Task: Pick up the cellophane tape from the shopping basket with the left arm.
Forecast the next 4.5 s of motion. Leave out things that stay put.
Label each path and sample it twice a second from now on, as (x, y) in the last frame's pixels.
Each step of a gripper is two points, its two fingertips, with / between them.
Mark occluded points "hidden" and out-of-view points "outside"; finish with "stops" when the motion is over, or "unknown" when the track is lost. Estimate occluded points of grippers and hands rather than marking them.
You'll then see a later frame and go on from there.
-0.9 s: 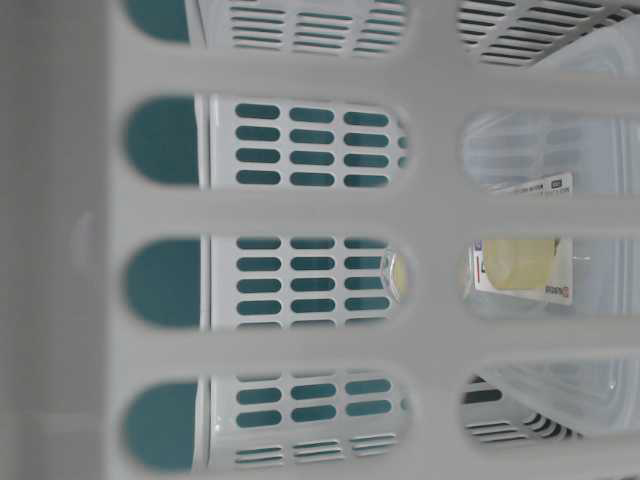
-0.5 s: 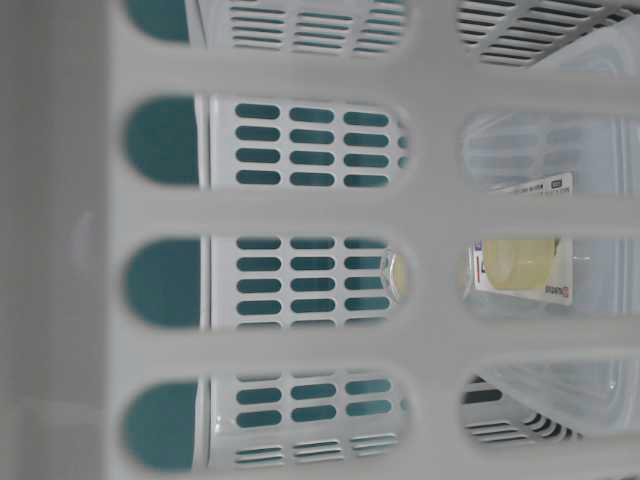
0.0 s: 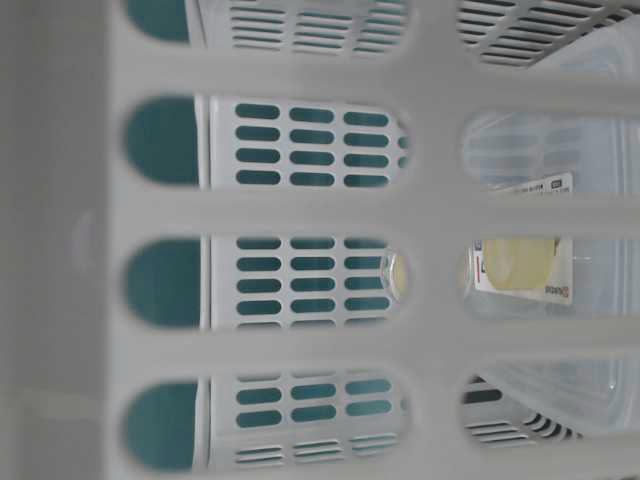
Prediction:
yellowish cellophane tape roll: (519, 250) (519, 250) (519, 250) (509, 249) (458, 244) (408, 238) (368, 234) hidden hidden hidden
black robot gripper: outside (224, 318)/(218, 301) (381, 272)/(374, 269) (497, 236)/(489, 243) (456, 234)/(448, 240) (416, 232)/(407, 237) (384, 230)/(374, 234) outside outside outside

